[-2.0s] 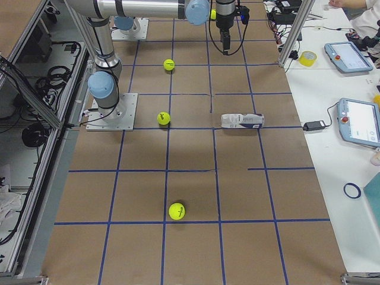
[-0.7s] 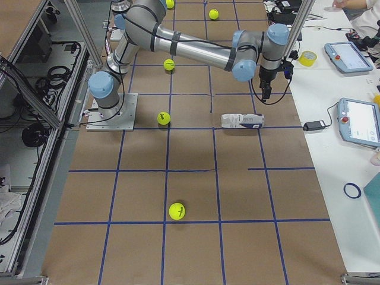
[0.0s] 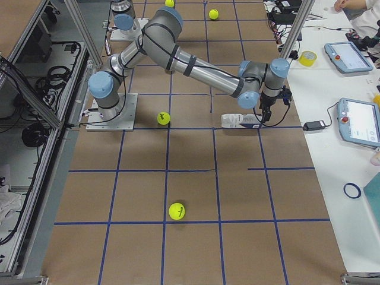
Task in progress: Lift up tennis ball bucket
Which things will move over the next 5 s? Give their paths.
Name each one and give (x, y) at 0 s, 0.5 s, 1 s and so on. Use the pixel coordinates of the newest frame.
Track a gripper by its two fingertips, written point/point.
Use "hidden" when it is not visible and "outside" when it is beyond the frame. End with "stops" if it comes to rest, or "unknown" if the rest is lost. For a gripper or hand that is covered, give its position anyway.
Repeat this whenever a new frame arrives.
clear tennis ball can with white label: (242, 121) (242, 121) (242, 121) (240, 116) (235, 93) (230, 70) (226, 57) (223, 53) (221, 54) (218, 55) (218, 56)
robot's right gripper: (261, 109)/(263, 122) (260, 114)/(262, 127) (261, 116)/(262, 129) (260, 112)/(262, 123) (252, 81)/(258, 90) (237, 56)/(247, 61) (224, 40)/(235, 41) (216, 45)/(227, 43) (213, 46)/(224, 43) (211, 42)/(222, 40) (210, 40)/(223, 39)

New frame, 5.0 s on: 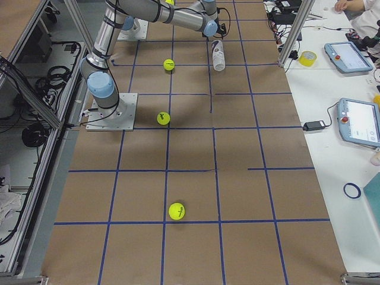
robot's left gripper: outside outside outside (215, 3)/(217, 7) (219, 20)/(222, 22) (224, 32)/(226, 33) (222, 40)/(226, 39) (220, 44)/(224, 43) (220, 44)/(224, 43) (216, 44)/(221, 44) (214, 46)/(219, 46)
robot's right gripper: (210, 40)/(223, 39) (217, 39)/(231, 39) (223, 40)/(238, 44) (224, 36)/(237, 43) (223, 35)/(229, 46) (220, 37)/(221, 49) (217, 39)/(217, 51) stops

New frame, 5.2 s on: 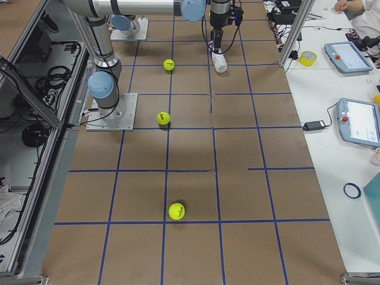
clear tennis ball can with white label: (218, 57) (222, 45) (225, 34) (229, 22) (229, 28) (230, 35) (229, 37) (228, 40) stops
robot's left gripper: (215, 47)/(219, 47) (223, 39)/(226, 39) (232, 17)/(232, 17) (237, 8)/(237, 8) (237, 19)/(237, 20) (236, 24)/(236, 25) (234, 27)/(234, 28) (232, 24)/(234, 28) (230, 6)/(234, 14) outside outside

